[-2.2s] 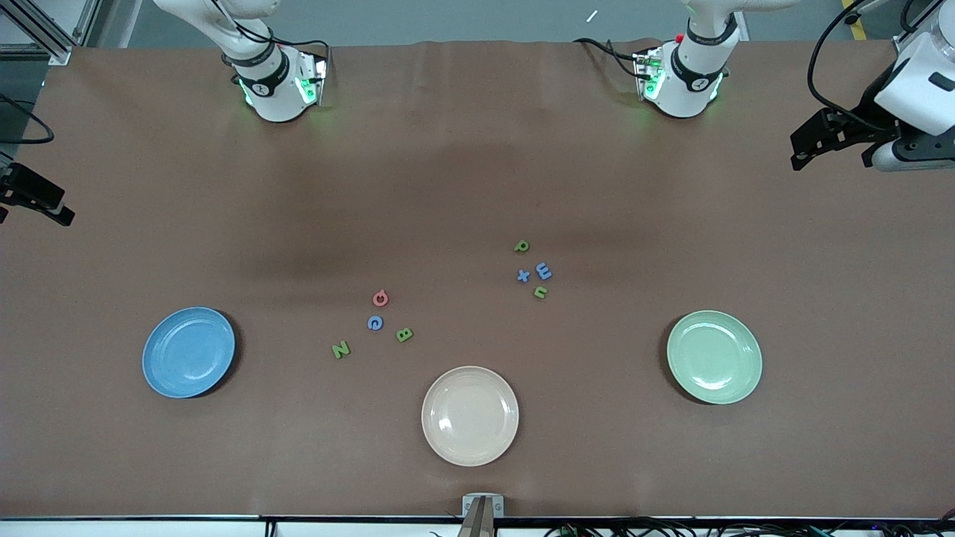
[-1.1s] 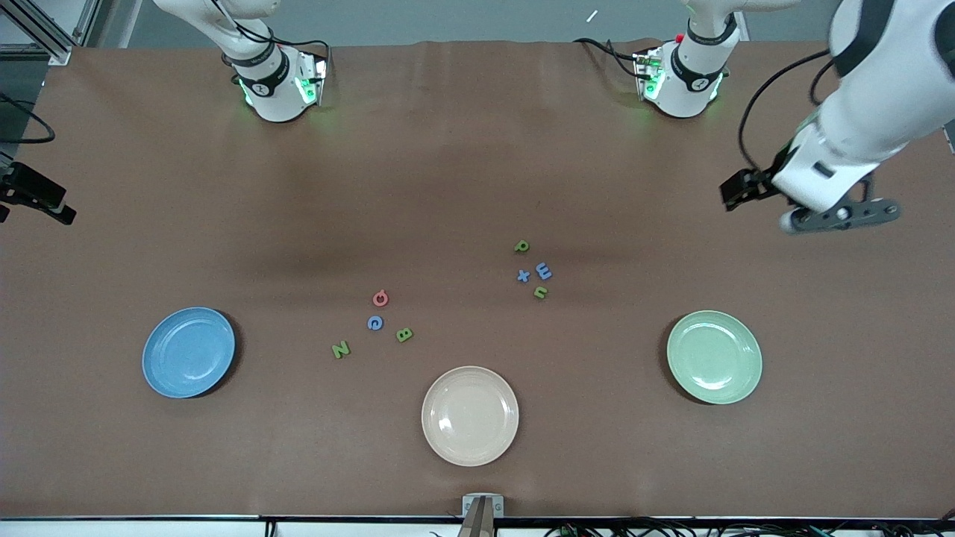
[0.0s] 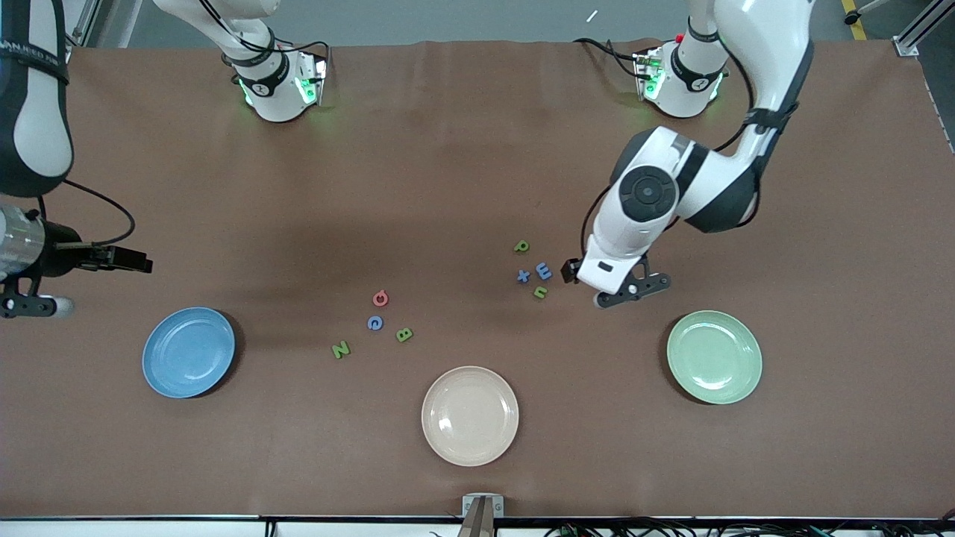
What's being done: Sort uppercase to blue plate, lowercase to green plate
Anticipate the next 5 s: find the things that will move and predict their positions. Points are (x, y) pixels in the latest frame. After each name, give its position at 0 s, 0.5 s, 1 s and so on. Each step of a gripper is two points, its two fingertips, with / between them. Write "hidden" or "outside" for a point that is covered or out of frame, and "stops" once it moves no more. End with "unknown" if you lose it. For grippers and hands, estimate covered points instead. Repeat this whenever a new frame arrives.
green letter N: (340, 351) (340, 351) (340, 351) (340, 351) hidden hidden hidden hidden hidden hidden (194, 359)
robot's left gripper: (575, 280)/(615, 267) (553, 280)/(582, 268) (533, 278)/(559, 267) (531, 278)/(554, 269) (533, 278)/(552, 270) (535, 277)/(550, 270) (541, 278)/(551, 273) (611, 303)/(621, 297) (695, 340)/(706, 334) (706, 359)/(724, 352) (658, 356)/(696, 340)
robot's right gripper: (100, 265)/(150, 267) (179, 302)/(223, 300) (278, 322)/(317, 325) (322, 347)/(362, 344) (316, 361)/(350, 352) (323, 360)/(348, 354) (330, 360)/(343, 356) (316, 370)/(329, 367) (223, 386)/(238, 381) (173, 368)/(187, 362) (176, 367)/(212, 350)

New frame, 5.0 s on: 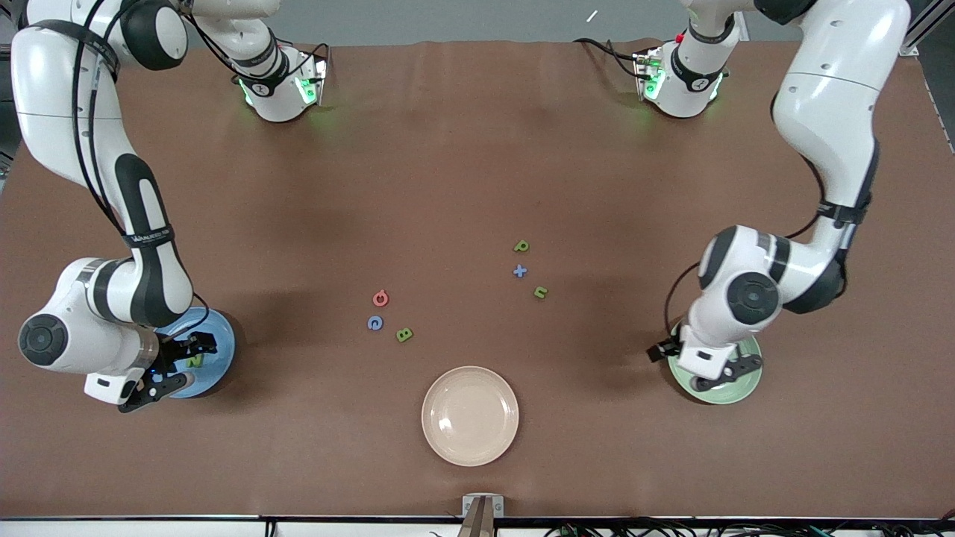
blue letter G: (375, 322) (375, 322) (375, 322) hidden hidden hidden hidden (206, 346) stops
green letter u: (540, 292) (540, 292) (540, 292) hidden hidden hidden hidden hidden hidden hidden (701, 361)
robot's left gripper: (655, 355)/(692, 339) (570, 331)/(598, 309) (533, 310)/(550, 288) (537, 302)/(550, 283) (540, 298)/(546, 289) (552, 314)/(558, 306) (645, 353)/(652, 346) (707, 363)/(716, 358) (695, 367)/(723, 352) (623, 342)/(658, 321) (553, 302)/(585, 280)
robot's right gripper: (177, 367)/(214, 349) (247, 351)/(284, 342) (329, 326)/(366, 331) (351, 320)/(385, 326) (365, 321)/(378, 323) (325, 342)/(339, 344) (211, 359)/(226, 355) (181, 344)/(204, 335) (213, 339)/(247, 329) (305, 319)/(341, 319) (352, 302)/(385, 310)

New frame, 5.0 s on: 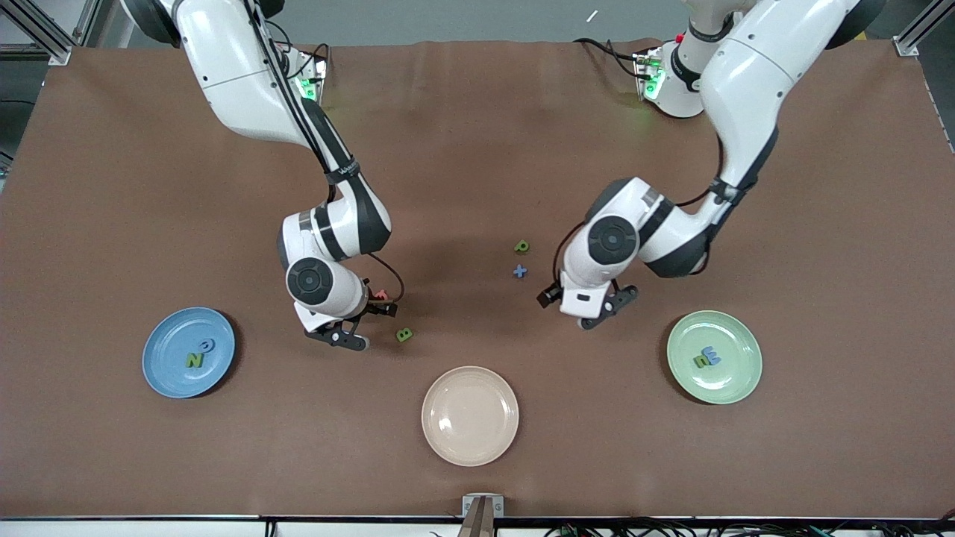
red letter Q: (380, 298) hidden hidden hidden hidden hidden hidden (191, 379) stops
robot's left gripper: (551, 300)/(583, 279) (515, 285)/(538, 263) (513, 282)/(532, 260) (511, 281)/(526, 263) (514, 279)/(520, 271) (545, 308)/(552, 300) (610, 339)/(619, 332) (683, 358)/(693, 353) (695, 354)/(705, 349) (692, 353)/(719, 339) (640, 319)/(676, 303)
robot's right gripper: (353, 301)/(386, 310) (368, 294)/(395, 302) (375, 296)/(388, 300) (339, 317)/(354, 320) (218, 347)/(235, 346) (143, 374)/(162, 368) (138, 378)/(183, 363) (229, 368)/(273, 365) (330, 339)/(369, 348) (379, 328)/(413, 342) (396, 329)/(417, 337)

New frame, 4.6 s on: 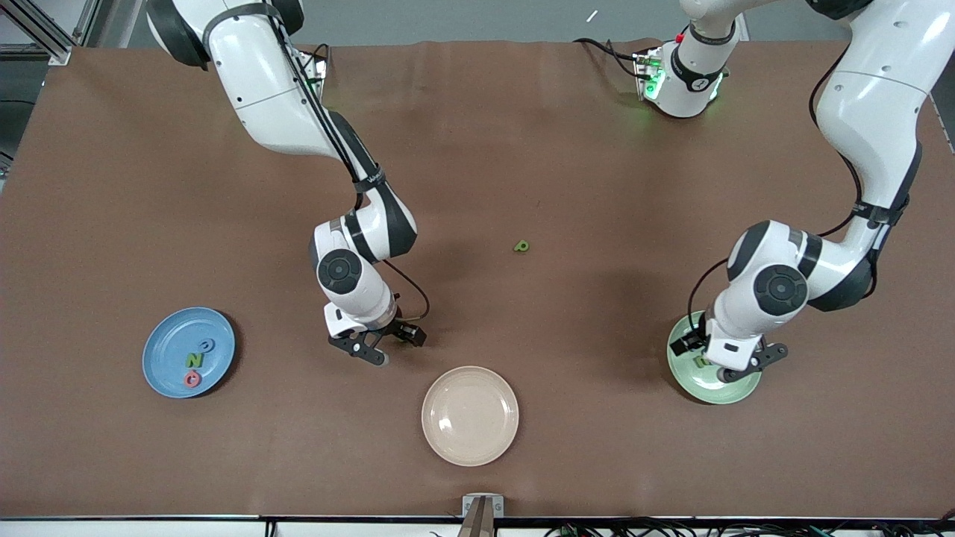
green letter B: hidden hidden (388, 348) (331, 362) (242, 367) (182, 357) (171, 352) stops
robot's left gripper: (682, 349)/(716, 332) (625, 308)/(657, 292) (558, 270)/(585, 255) (517, 254)/(545, 241) (510, 251)/(535, 237) (512, 250)/(534, 238) (514, 251)/(530, 242) (516, 253)/(529, 246) (524, 265)/(537, 257) (580, 316)/(593, 307) (671, 347)/(686, 341)
robot's right gripper: (383, 328)/(416, 342) (400, 332)/(415, 337) (394, 338)/(404, 341) (328, 359)/(338, 361) (226, 367)/(237, 365) (173, 353)/(183, 348) (155, 350)/(178, 339) (136, 367)/(178, 349) (108, 338)/(158, 328) (50, 263)/(109, 256) (33, 232)/(95, 227)

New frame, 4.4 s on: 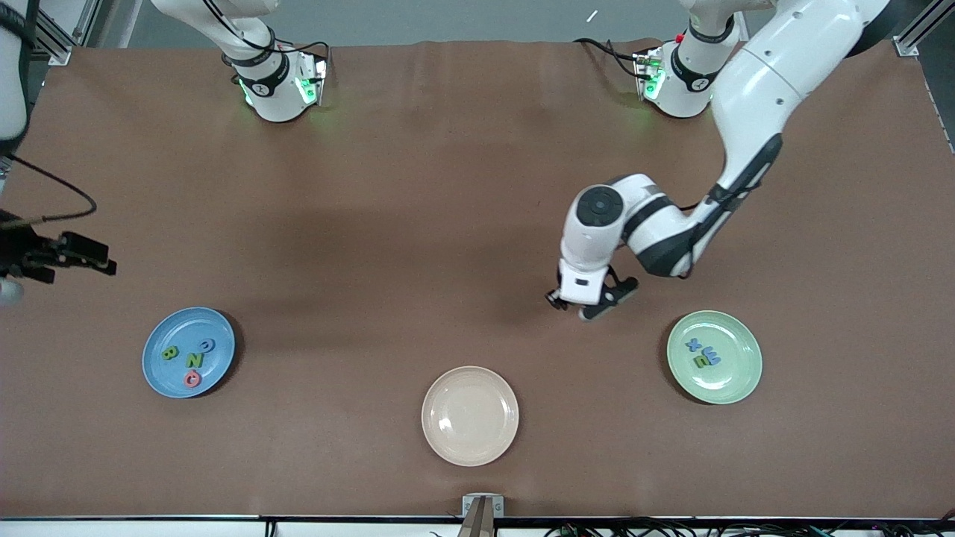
robot's left gripper: (564, 306)/(577, 298) (655, 344)/(670, 337) (730, 349)/(747, 345) (739, 349)/(760, 346) (740, 356)/(788, 354) (745, 336)/(795, 328) (767, 313)/(823, 304) (774, 284)/(834, 274) (764, 266)/(826, 257) (784, 227)/(849, 218) (802, 204)/(865, 196)
robot's right gripper: (57, 278)/(113, 270) (39, 231)/(100, 225) (16, 231)/(80, 225) (22, 228)/(87, 222) (17, 228)/(83, 223) (28, 221)/(93, 215) stops

